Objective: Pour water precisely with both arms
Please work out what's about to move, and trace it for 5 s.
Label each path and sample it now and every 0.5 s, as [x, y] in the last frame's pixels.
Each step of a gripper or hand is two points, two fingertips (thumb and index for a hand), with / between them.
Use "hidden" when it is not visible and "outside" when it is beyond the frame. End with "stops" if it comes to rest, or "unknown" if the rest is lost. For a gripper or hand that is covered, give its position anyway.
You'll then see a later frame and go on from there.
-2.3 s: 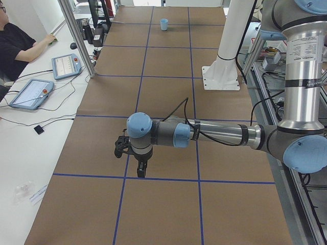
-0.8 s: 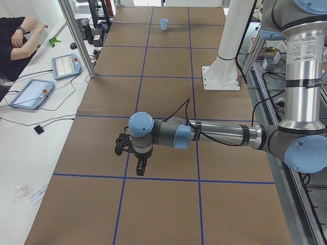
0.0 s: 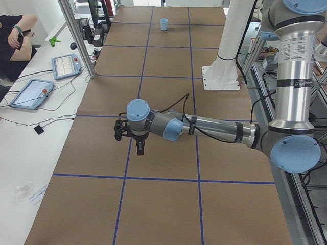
pale green bowl: hidden hidden hidden hidden hidden [176, 131] [173, 118] [168, 104] [164, 90] [160, 72] [158, 69]
hand on the left: [19, 43]/[19, 49] [13, 38]/[12, 41] [7, 34]/[5, 32] [3, 29]/[0, 25] [3, 27]/[1, 22] [3, 24]/[1, 19] [3, 22]/[1, 17] [3, 20]/[1, 15] [3, 18]/[0, 14] [3, 19]/[0, 15] [3, 24]/[0, 21]
robot's left gripper: [141, 152]/[141, 135] [151, 142]/[150, 127] [166, 143]/[166, 129] [173, 141]/[174, 127] [175, 139]/[177, 127] [177, 139]/[179, 129] [178, 135]/[178, 134] [178, 128]/[178, 127] [168, 99]/[168, 98] [163, 76]/[163, 75] [158, 74]/[158, 74]

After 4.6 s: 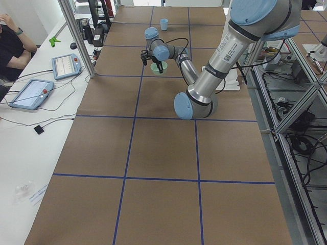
pale green bowl: [159, 67] [158, 69] [156, 71] [155, 72] stops
hand on the left: [3, 19]/[0, 15] [3, 25]/[0, 22] [4, 30]/[0, 29] [4, 36]/[0, 35] [2, 37]/[0, 36] outside outside outside outside outside outside
robot's left gripper: [162, 73]/[162, 73] [158, 74]/[158, 74] [158, 77]/[158, 76] [158, 77]/[158, 77] [157, 78]/[157, 77] [156, 75]/[153, 67] [153, 69]/[150, 59] [153, 69]/[150, 59] [155, 74]/[151, 64] [156, 77]/[152, 67] [156, 78]/[153, 68]
robot's right gripper: [165, 3]/outside [165, 3]/outside [165, 3]/outside [165, 3]/outside [165, 3]/outside [164, 3]/outside [158, 2]/outside [164, 5]/outside [170, 9]/[170, 4] [171, 11]/[172, 7] [170, 15]/[172, 11]

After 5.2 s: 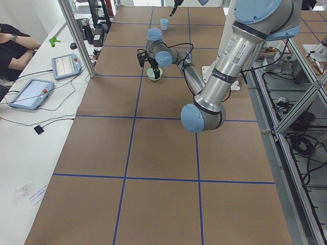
robot's right gripper: [171, 16]/[173, 11] [172, 20]/[173, 15] [171, 23]/[173, 18] [169, 25]/[171, 19] [168, 26]/[170, 20] [167, 28]/[169, 22] [166, 28]/[168, 22] stops

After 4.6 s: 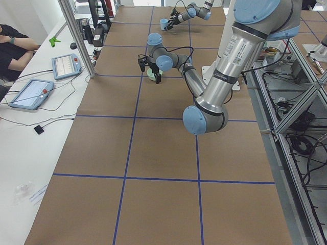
light blue cup: [164, 24] [164, 24] [164, 24] [162, 23] [160, 22] [154, 21] [149, 23] [149, 31] [152, 40] [157, 49] [160, 56]
robot's left gripper: [158, 83]/[154, 74] [158, 84]/[154, 74] [157, 84]/[154, 74] [158, 84]/[154, 74] [158, 83]/[154, 74] [158, 83]/[155, 73] [158, 82]/[155, 72] [152, 96]/[153, 85] [146, 107]/[149, 96] [146, 112]/[148, 101] [145, 114]/[148, 102]
robot's right gripper: [165, 29]/[167, 23] [164, 28]/[166, 22] [163, 28]/[165, 22] [162, 27]/[164, 22] [159, 24]/[161, 20] [155, 22]/[154, 17] [148, 27]/[146, 23] [149, 33]/[145, 30] [157, 51]/[152, 47] [161, 58]/[156, 54] [164, 61]/[159, 57]

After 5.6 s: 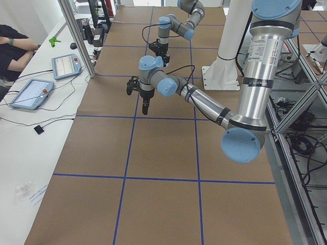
light blue cup: [160, 61] [160, 62] [160, 63] [160, 63] [161, 62] [161, 61] [160, 59] [158, 51] [156, 38] [155, 25] [158, 22]
robot's left gripper: [145, 114]/[148, 103] [145, 114]/[147, 102] [145, 113]/[147, 101] [145, 112]/[147, 100] [145, 110]/[148, 98] [145, 110]/[148, 98] [145, 110]/[148, 99] [145, 110]/[148, 98] [145, 108]/[147, 96] [148, 104]/[148, 92] [150, 101]/[150, 89]
robot's right gripper: [164, 67]/[159, 63] [165, 68]/[160, 64] [165, 68]/[161, 64] [164, 68]/[159, 63] [165, 66]/[160, 61] [165, 65]/[160, 60] [163, 65]/[159, 60] [159, 56]/[155, 52] [154, 38]/[152, 33] [151, 27]/[153, 22] [157, 25]/[160, 20]

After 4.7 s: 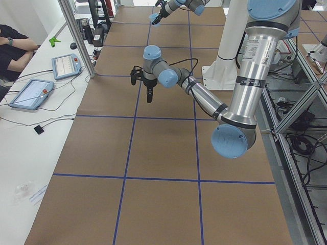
light blue cup: [154, 19] [161, 25] [168, 31] [170, 33] stops
robot's left gripper: [149, 102]/[149, 91] [152, 100]/[152, 88] [154, 98]/[154, 87] [155, 95]/[155, 84] [155, 95]/[155, 85] [155, 95]/[155, 85] [158, 93]/[157, 82] [161, 77]/[160, 67] [156, 77]/[155, 68] [156, 81]/[155, 72] [156, 80]/[156, 77]
robot's right gripper: [153, 24]/[156, 19] [161, 28]/[164, 23] [166, 35]/[169, 30] [168, 36]/[170, 31] [168, 37]/[171, 30] [169, 33]/[172, 27] [168, 26]/[171, 20] [161, 16]/[163, 9] [155, 11]/[156, 4] [154, 10]/[154, 5] [155, 11]/[155, 7]

